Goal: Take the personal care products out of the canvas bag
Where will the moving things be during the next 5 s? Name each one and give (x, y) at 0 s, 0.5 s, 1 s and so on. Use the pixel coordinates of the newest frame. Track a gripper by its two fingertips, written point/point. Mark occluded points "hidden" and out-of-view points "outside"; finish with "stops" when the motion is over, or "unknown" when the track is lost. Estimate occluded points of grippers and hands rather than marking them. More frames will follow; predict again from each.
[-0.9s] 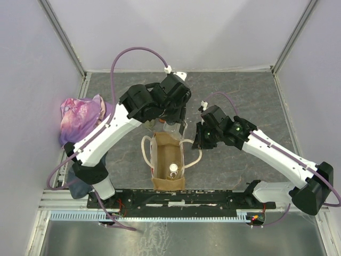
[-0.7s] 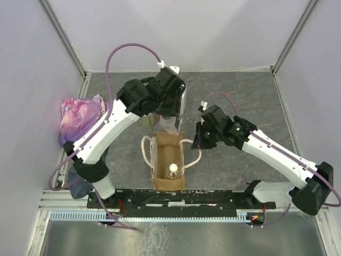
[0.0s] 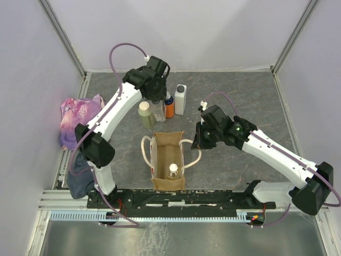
clear bottle with dark cap: (158, 109) (160, 117) (160, 117) (160, 117) (160, 117) (160, 117) (160, 117) (160, 117) (160, 116) stops
amber bottle with white cap: (173, 172) (173, 172) (173, 172) (173, 172) (173, 172) (173, 164) (173, 145) (174, 127) (171, 117) stops
robot's left gripper: (154, 99)/(163, 99) (157, 109)/(166, 110) (155, 103)/(168, 104) (161, 114)/(180, 116) (164, 160)/(179, 164) (169, 171)/(179, 174) (171, 150)/(182, 154) (175, 122)/(188, 125) (166, 101)/(177, 102) (167, 107)/(177, 108) (165, 110)/(176, 111)

